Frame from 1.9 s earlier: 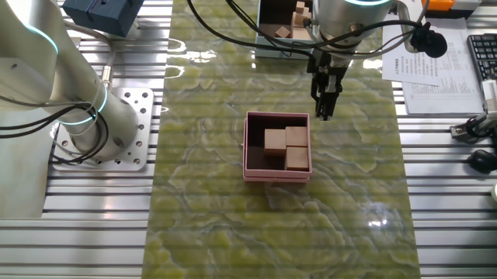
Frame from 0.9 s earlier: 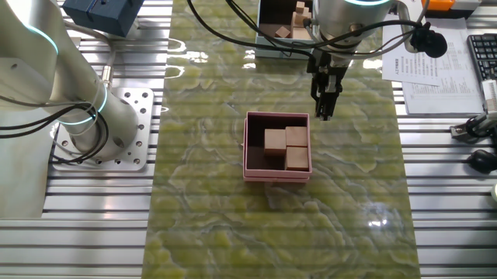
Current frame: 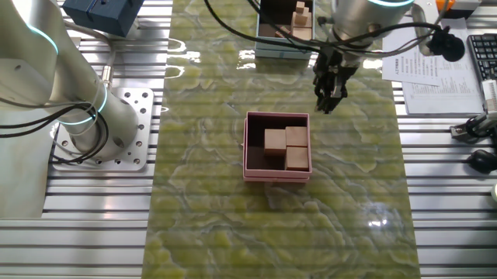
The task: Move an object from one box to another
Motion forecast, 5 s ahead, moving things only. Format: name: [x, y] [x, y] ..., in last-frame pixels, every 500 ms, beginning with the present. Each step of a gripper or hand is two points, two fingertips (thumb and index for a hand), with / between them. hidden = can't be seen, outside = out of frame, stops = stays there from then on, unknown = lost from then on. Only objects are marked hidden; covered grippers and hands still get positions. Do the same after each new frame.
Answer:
gripper: [317, 85]/[318, 107] [317, 95]/[317, 100] [316, 100]/[316, 100] [315, 101]/[315, 101] [316, 100]/[316, 100] stops

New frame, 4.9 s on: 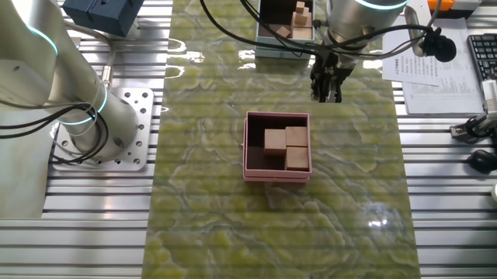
gripper: [316, 97]/[316, 97] [316, 97]/[316, 97] [314, 99]/[314, 99] [314, 101]/[314, 101] [308, 111]/[308, 111] [298, 123]/[299, 126] [289, 122]/[291, 140] [285, 123]/[288, 148] [282, 125]/[285, 155] [281, 125]/[285, 155] [281, 130]/[283, 153]

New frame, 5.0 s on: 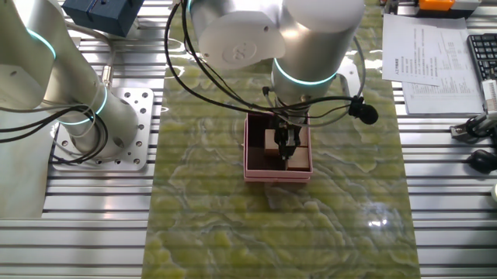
large wooden cube: [276, 142] [276, 143] [277, 139] [279, 135] [293, 105] [302, 83] [313, 72] [322, 67] [325, 65] [328, 63] [330, 61]
human hand: outside outside outside [208, 4]/[197, 15] [256, 57]/[246, 77] [263, 40]/[255, 61] [267, 33]/[267, 59] [287, 30]/[292, 61] [287, 27]/[290, 58] [295, 32]/[301, 58] [230, 9]/[226, 27]
gripper: [281, 130]/[283, 153] [281, 132]/[283, 152] [282, 131]/[285, 149] [288, 118]/[291, 137] [300, 91]/[302, 110] [303, 66]/[304, 84] [307, 55]/[307, 72] [310, 52]/[309, 69] [313, 50]/[312, 67] [315, 48]/[314, 66] [318, 45]/[317, 62]

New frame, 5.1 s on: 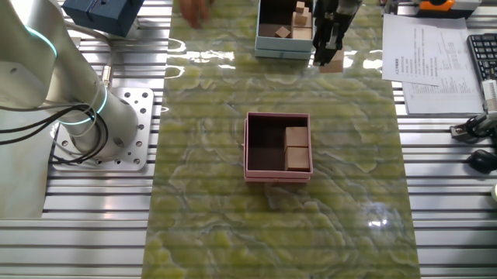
large wooden cube: [331, 60] [329, 60] [334, 55] [334, 51] [332, 49] [332, 47] [326, 42] [310, 30] [302, 25] [299, 23] [295, 22]
gripper: [318, 45]/[317, 62] [319, 44]/[318, 62] [322, 38]/[320, 56] [322, 36]/[320, 56] [324, 35]/[322, 55] [323, 35]/[321, 55] [318, 27]/[318, 46] [301, 10]/[300, 28] [295, 10]/[293, 28] [294, 11]/[293, 27] [282, 4]/[281, 20]

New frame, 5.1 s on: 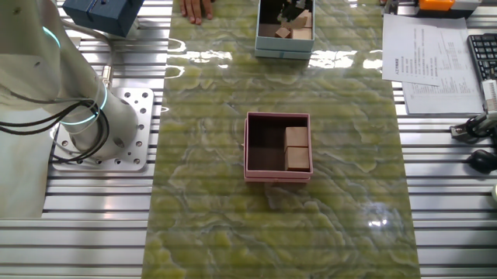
large wooden cube: [294, 22] [287, 24] [283, 23] [282, 23] stops
gripper: [281, 5]/[279, 21] [276, 8]/[273, 24] [274, 9]/[270, 24] [273, 8]/[270, 23] [274, 12]/[270, 26] [272, 16]/[269, 30] [272, 16]/[268, 30] [272, 17]/[269, 31] [272, 16]/[269, 30] [274, 13]/[270, 31] [278, 1]/[275, 20]

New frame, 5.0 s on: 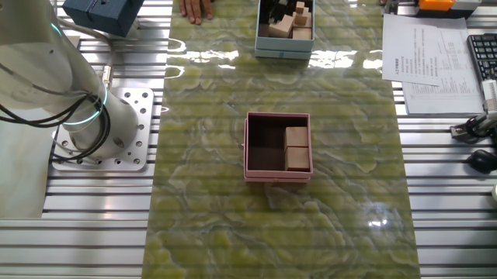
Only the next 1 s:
gripper: [277, 4]/[274, 23] [285, 1]/[283, 19] [294, 29]/[294, 34]

